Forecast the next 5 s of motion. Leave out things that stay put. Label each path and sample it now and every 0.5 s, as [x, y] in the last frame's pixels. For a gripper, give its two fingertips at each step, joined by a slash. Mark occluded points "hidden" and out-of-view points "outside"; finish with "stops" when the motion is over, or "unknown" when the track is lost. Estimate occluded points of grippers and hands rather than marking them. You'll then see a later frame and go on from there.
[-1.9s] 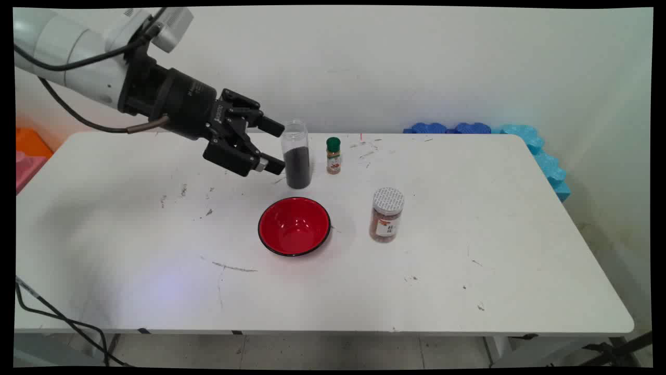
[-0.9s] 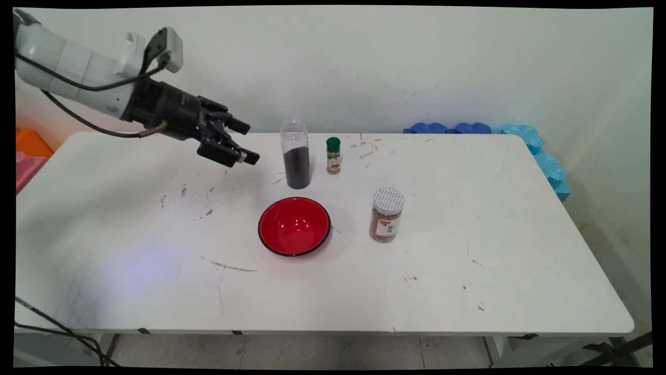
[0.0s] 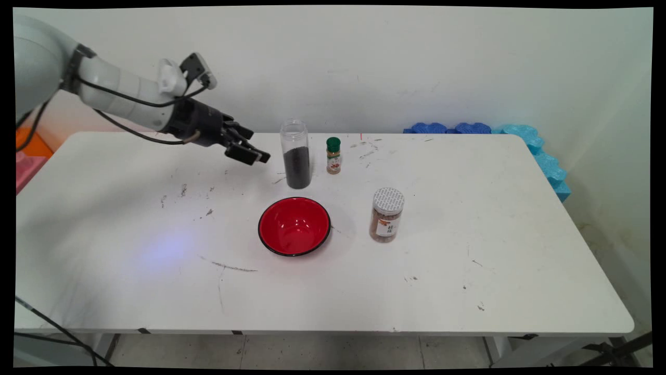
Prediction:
clear bottle of black grains: [296, 154] [296, 154] [296, 154] [296, 154] [296, 154] [296, 152] [285, 143] [265, 126] [254, 123] [256, 144] [273, 183]
black two-finger gripper: [268, 158]/[252, 135] [283, 157]/[265, 134] [289, 158]/[273, 136] [294, 159]/[281, 138] [298, 159]/[287, 140] [297, 156]/[290, 139] [286, 146]/[279, 130] [269, 130]/[260, 114] [257, 128]/[251, 108] [259, 149]/[254, 128] [274, 189]/[269, 165]

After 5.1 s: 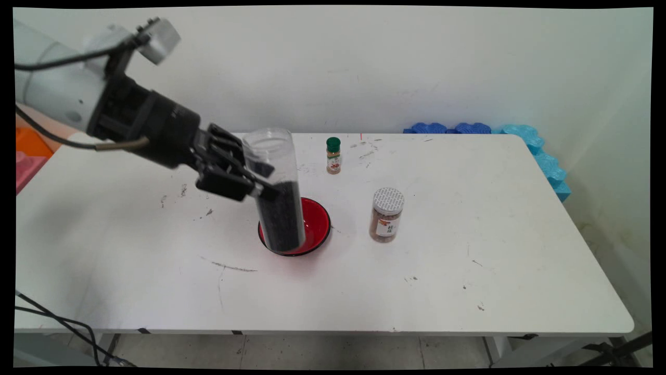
clear bottle of black grains: [276, 189] [297, 233] [307, 243] [310, 250] [311, 257] [312, 259] [312, 256] [314, 253] [317, 249] [321, 244] [325, 237]
black two-finger gripper: [277, 195]/[272, 171] [301, 237]/[292, 213] [313, 244]/[301, 225] [319, 248]/[306, 233] [321, 249]/[308, 242] [321, 246]/[307, 248] [318, 238]/[305, 250] [318, 230]/[304, 247] [320, 222]/[307, 245] [322, 215]/[310, 242] [325, 208]/[314, 238]

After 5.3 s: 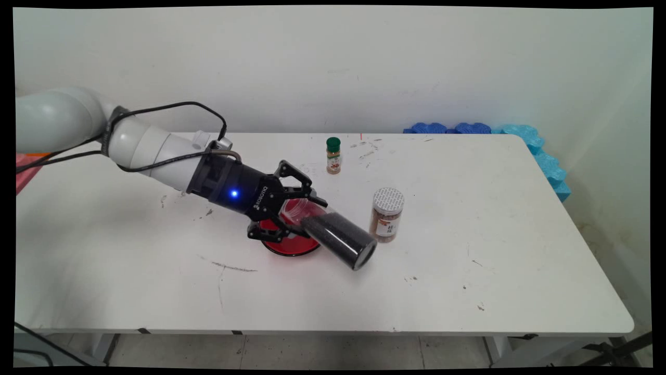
clear bottle of black grains: [328, 233] [335, 223] [339, 215] [339, 211] [336, 209] [335, 208] [334, 205] [334, 201] [335, 197] [336, 193] [336, 191]
black two-finger gripper: [327, 204]/[316, 235] [331, 197]/[322, 229] [334, 191]/[325, 224] [332, 188]/[324, 222] [329, 187]/[321, 222] [327, 187]/[321, 221] [327, 185]/[321, 219] [326, 182]/[321, 215] [326, 178]/[321, 211] stops

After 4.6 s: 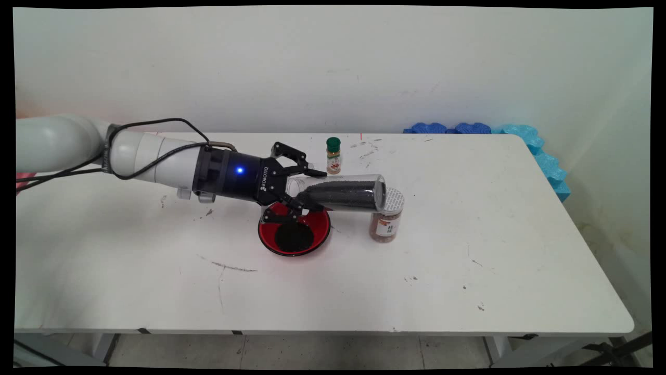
clear bottle of black grains: [336, 193] [336, 191] [334, 193] [331, 202] [329, 209] [326, 208] [324, 205] [323, 201] [323, 193] [323, 184] [326, 179]
black two-finger gripper: [327, 174]/[323, 207] [326, 173]/[322, 206] [324, 174]/[321, 207] [324, 182]/[318, 215] [322, 187]/[314, 221] [320, 186]/[311, 218] [319, 182]/[308, 213] [318, 178]/[306, 208] [321, 169]/[308, 195] [325, 161]/[310, 183] [330, 158]/[315, 176]

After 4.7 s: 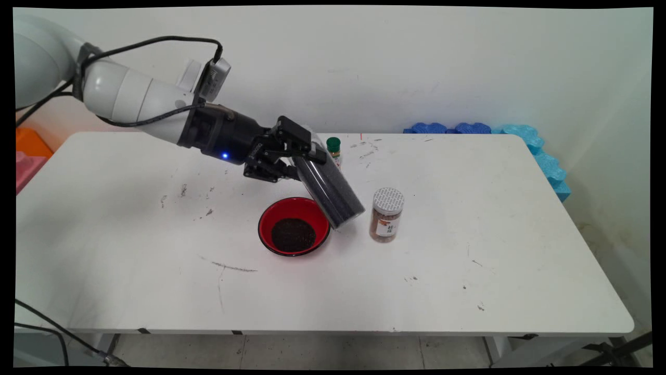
clear bottle of black grains: [323, 181] [328, 178] [333, 174] [341, 170] [347, 166] [349, 162] [348, 162] [347, 166] [346, 167] [346, 169] [351, 176]
black two-finger gripper: [326, 158]/[311, 179] [332, 158]/[317, 174] [337, 157]/[324, 169] [347, 157]/[333, 161] [355, 159]/[341, 153] [356, 161]/[342, 146] [353, 166]/[343, 145] [350, 173]/[343, 148] [347, 177]/[343, 150] [347, 180]/[343, 152] [352, 187]/[348, 160]

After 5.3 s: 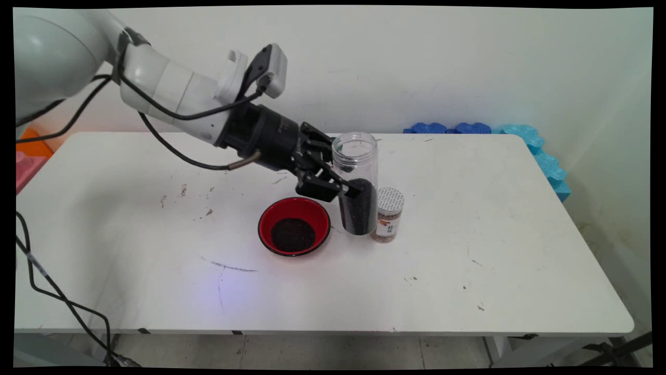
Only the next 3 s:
clear bottle of black grains: [356, 183] [362, 205] [361, 226] [358, 239] [357, 243] stops
black two-finger gripper: [357, 193]/[354, 167] [364, 215]/[360, 189] [363, 236]/[360, 210] [360, 251]/[357, 221] [359, 256]/[356, 226] stops

